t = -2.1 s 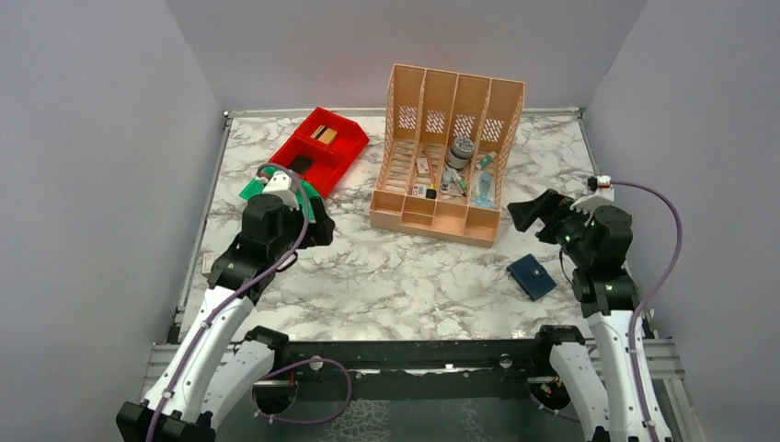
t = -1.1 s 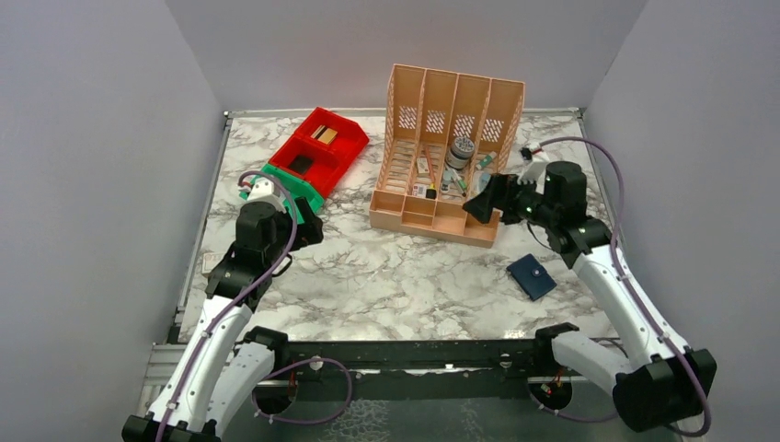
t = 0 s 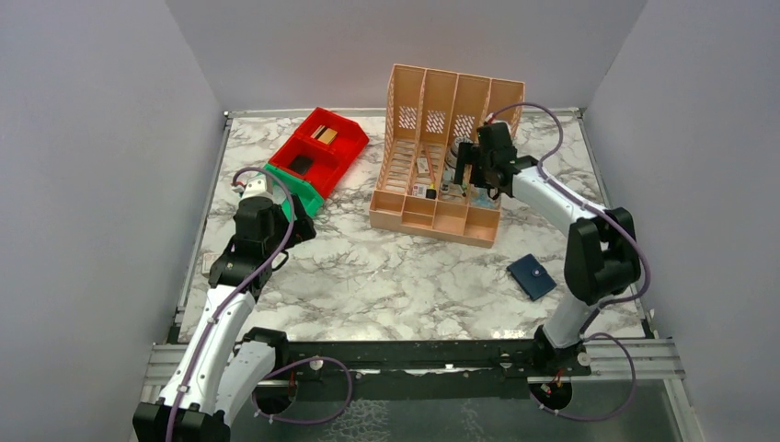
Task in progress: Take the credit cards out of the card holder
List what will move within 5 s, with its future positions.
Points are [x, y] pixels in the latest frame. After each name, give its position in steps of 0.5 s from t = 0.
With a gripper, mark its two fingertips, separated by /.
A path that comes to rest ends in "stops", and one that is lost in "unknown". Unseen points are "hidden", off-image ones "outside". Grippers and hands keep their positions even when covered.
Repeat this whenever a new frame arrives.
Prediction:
peach mesh desk organizer: [447, 155] [460, 157] [508, 162] [508, 162] [507, 154] [506, 135] stops
robot's right gripper: [459, 178]/[493, 182] [483, 169]/[515, 180] [515, 162]/[545, 178] [491, 170]/[520, 183] [479, 203]/[507, 218] [484, 177]/[509, 196] [459, 177]/[483, 189] [448, 191]/[472, 203] [445, 192]/[469, 203] [469, 171]/[500, 181] [470, 183]/[501, 194]

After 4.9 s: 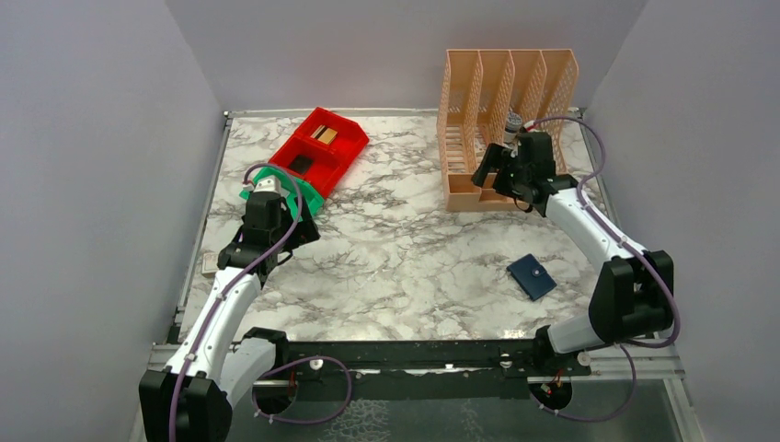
joined red and green bins: [305, 166] [305, 166] [305, 166] [305, 166] [305, 166] [305, 166] [305, 166] [305, 166] [301, 167] [308, 175] [335, 190]
robot's left gripper: [281, 237]/[315, 225] [281, 237]/[315, 225] [281, 237]/[315, 226] [283, 238]/[316, 227] [282, 239]/[316, 227] [264, 236]/[299, 221] [254, 235]/[288, 217] stops
robot's right gripper: [474, 178]/[505, 190] [455, 193]/[483, 202] [474, 198]/[506, 207] [500, 194]/[529, 210] [499, 167]/[527, 181] [385, 167]/[407, 157] [338, 165]/[355, 149] [325, 161]/[339, 148] [329, 169]/[339, 159] [339, 171]/[344, 167] [373, 198]/[379, 196]

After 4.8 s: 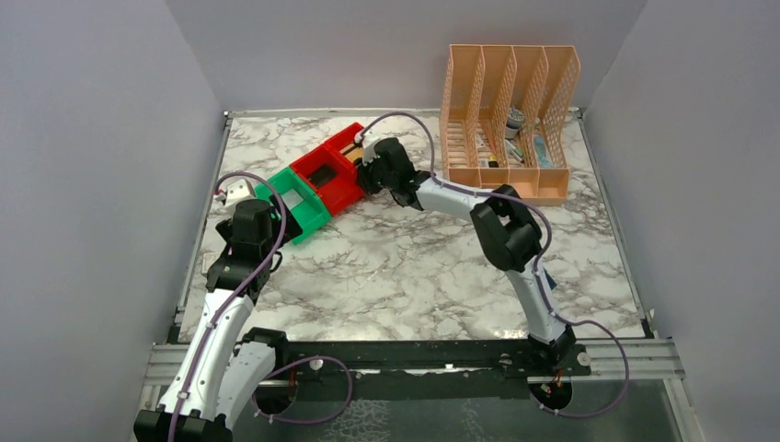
joined red and green bins: [321, 183] [351, 199] [367, 213] [380, 222] stops
navy blue card holder: [531, 277] [531, 277] [531, 277] [531, 277] [531, 277] [531, 277] [527, 279] [498, 292] [468, 302] [464, 308] [444, 309]
robot's left gripper: [255, 236]/[289, 218] [258, 237]/[292, 220] [261, 238]/[294, 221] [265, 239]/[299, 223] [268, 240]/[302, 224] [271, 239]/[304, 224] [273, 239]/[306, 224] [274, 238]/[308, 224] [276, 239]/[310, 225] [278, 241]/[311, 227] [282, 241]/[316, 229]
robot's right gripper: [355, 183]/[360, 179] [385, 210]/[392, 208] [394, 228]/[400, 226] [408, 238]/[414, 237] [405, 231]/[426, 226] [517, 216]/[535, 229] [528, 251]/[545, 268] [489, 268]/[505, 284] [476, 281]/[496, 294] [467, 297]/[484, 306] [459, 308]/[474, 313]

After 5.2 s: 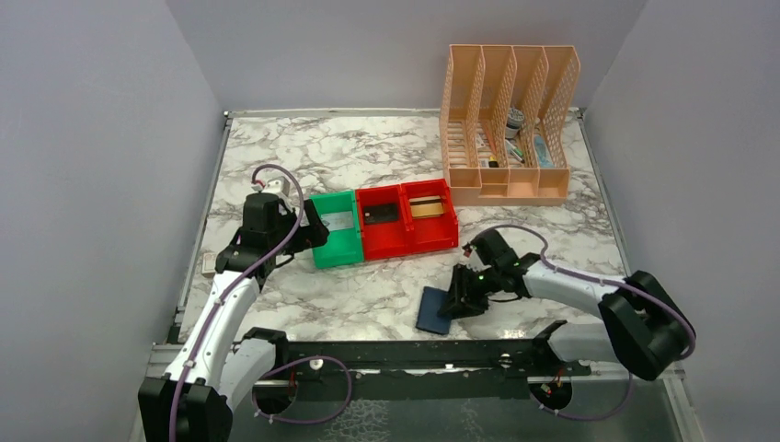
navy blue card holder: [435, 310] [388, 291] [388, 291] [388, 291] [388, 291] [388, 291] [392, 290] [398, 289] stops
robot's left gripper: [294, 238]/[327, 230] [346, 249]/[375, 252] [351, 275]/[376, 273] [351, 288]/[369, 284] [348, 284]/[366, 279] [350, 288]/[370, 283] [359, 292]/[381, 289] [368, 291]/[388, 290] [361, 290]/[383, 289] stops
robot's right gripper: [441, 312]/[450, 315] [404, 286]/[418, 290] [409, 270]/[421, 270] [386, 282]/[396, 279] [387, 288]/[398, 284] [391, 286]/[395, 285] [397, 285]/[400, 285] [408, 279]/[409, 279] [429, 257]/[445, 257] [446, 205]/[463, 206] [452, 211]/[458, 211]

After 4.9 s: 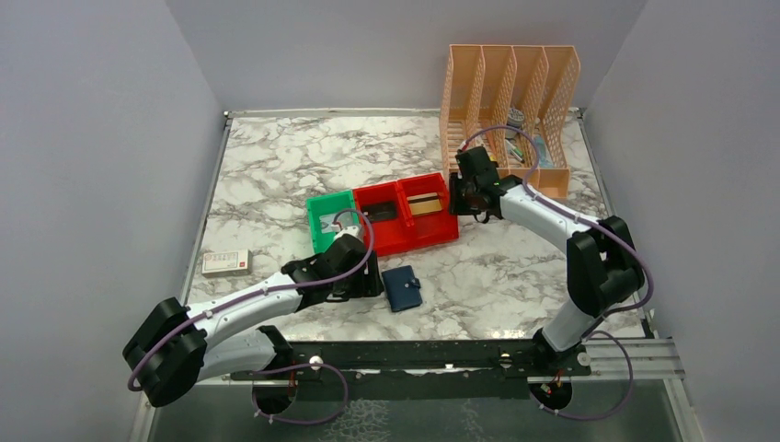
peach mesh desk organizer: [507, 125] [508, 125] [508, 125] [508, 125] [517, 122] [529, 118] stops
joined red and green bins: [381, 220] [385, 221] [385, 221] [385, 221] [385, 221] [385, 221] [385, 221] [387, 221] [403, 220] stops
robot's left gripper: [359, 288]/[382, 287] [360, 287]/[383, 286] [359, 287]/[383, 287] [359, 285]/[383, 285] [357, 286]/[382, 287] [358, 284]/[384, 284] [358, 284]/[384, 284] [358, 280]/[386, 279] [354, 277]/[385, 275] [354, 277]/[387, 276] [346, 275]/[380, 274]
robot's right gripper: [451, 210]/[459, 210] [455, 219]/[461, 219] [450, 182]/[470, 181] [442, 154]/[461, 153] [468, 156]/[487, 156] [469, 154]/[489, 155] [450, 193]/[467, 194] [453, 198]/[468, 198] [468, 201]/[481, 201] [449, 190]/[469, 190] [402, 273]/[422, 266]

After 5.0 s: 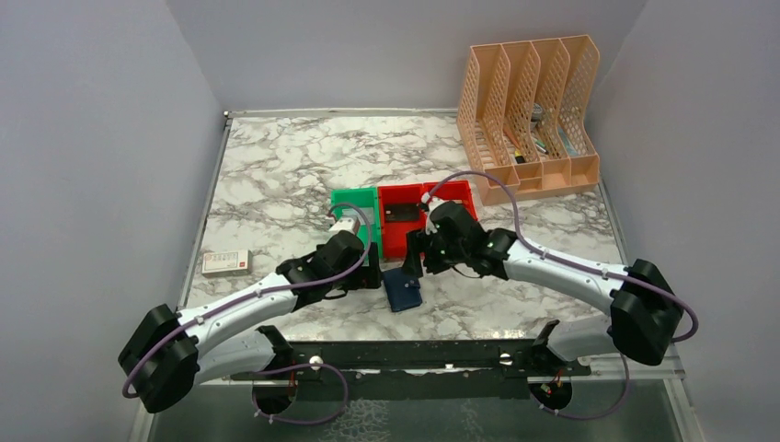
navy blue card holder: [402, 288] [402, 288] [402, 288] [400, 287] [380, 307] [400, 309] stops
robot's left gripper: [347, 275]/[381, 275] [340, 270]/[373, 266] [338, 270]/[371, 265] [343, 274]/[376, 270] [345, 268]/[376, 261] [347, 270]/[376, 265] [369, 282]/[393, 279] [378, 296]/[402, 296] [391, 300]/[409, 300] [402, 297]/[417, 296] [409, 293]/[421, 292]
robot's right gripper: [403, 270]/[423, 264] [406, 282]/[421, 278] [417, 276]/[419, 275] [408, 267]/[409, 267] [386, 281]/[387, 280] [443, 297]/[444, 297] [448, 299]/[450, 299] [445, 296]/[446, 296] [446, 297]/[448, 297] [445, 295]/[453, 297] [442, 268]/[451, 269]

